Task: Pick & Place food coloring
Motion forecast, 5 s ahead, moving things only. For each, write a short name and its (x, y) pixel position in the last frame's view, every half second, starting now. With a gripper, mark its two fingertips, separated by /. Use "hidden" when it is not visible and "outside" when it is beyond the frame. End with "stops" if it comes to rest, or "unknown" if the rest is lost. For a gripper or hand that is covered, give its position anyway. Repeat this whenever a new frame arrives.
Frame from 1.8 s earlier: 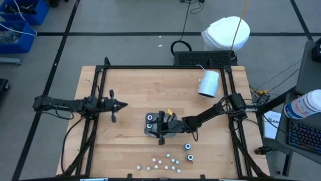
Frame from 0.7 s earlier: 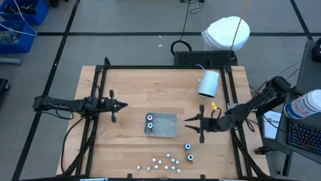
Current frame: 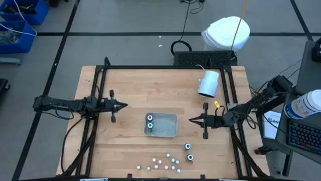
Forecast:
robot's left gripper: (128, 104)/(128, 105) (128, 104)/(128, 104) (126, 106)/(126, 106) (122, 103)/(122, 104) (121, 102)/(121, 103) (122, 103)/(123, 103) stops
robot's right gripper: (189, 120)/(189, 120) (188, 117)/(188, 117) (188, 117)/(188, 117) (187, 116)/(187, 116) (186, 118)/(186, 118) (193, 121)/(193, 121) (198, 118)/(198, 118) (198, 121)/(198, 116) (195, 130)/(194, 123) (191, 142)/(189, 134) (189, 147)/(187, 139)

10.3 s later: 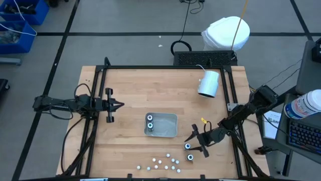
blue food coloring bottle: (187, 147) (187, 147) (186, 146) (181, 149) (167, 140) (159, 126) (158, 121) stops
robot's right gripper: (187, 150)/(184, 142) (187, 150)/(185, 144) (186, 148)/(184, 143) (181, 151)/(178, 147) (167, 143)/(165, 138) (158, 126)/(157, 121) (155, 121)/(155, 116) (156, 119)/(156, 115) (154, 118)/(154, 114) (154, 118)/(154, 114) (155, 121)/(155, 116)

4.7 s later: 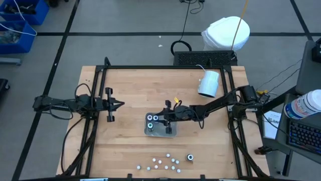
robot's right gripper: (154, 119)/(154, 115) (155, 120)/(155, 116) (154, 119)/(155, 115) (153, 120)/(154, 116) (153, 120)/(154, 116) (153, 121)/(154, 116) (153, 121)/(154, 116) (155, 121)/(156, 115) (170, 134)/(169, 127) (187, 147)/(183, 141) (190, 154)/(185, 148)

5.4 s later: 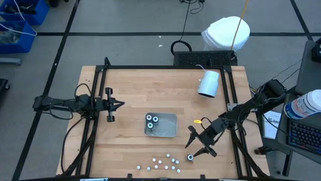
dark food coloring bottle: (189, 158) (189, 158) (189, 158) (189, 158) (189, 158) (188, 157) (187, 156) (185, 155) (173, 143) (163, 133) (157, 128)
robot's right gripper: (192, 157)/(185, 148) (190, 163)/(184, 153) (190, 163)/(185, 153) (190, 162)/(185, 153) (190, 162)/(185, 154) (190, 162)/(186, 155) (189, 161)/(187, 156) (186, 158)/(184, 154) (178, 145)/(176, 140) (161, 132)/(160, 128) (157, 129)/(156, 125)

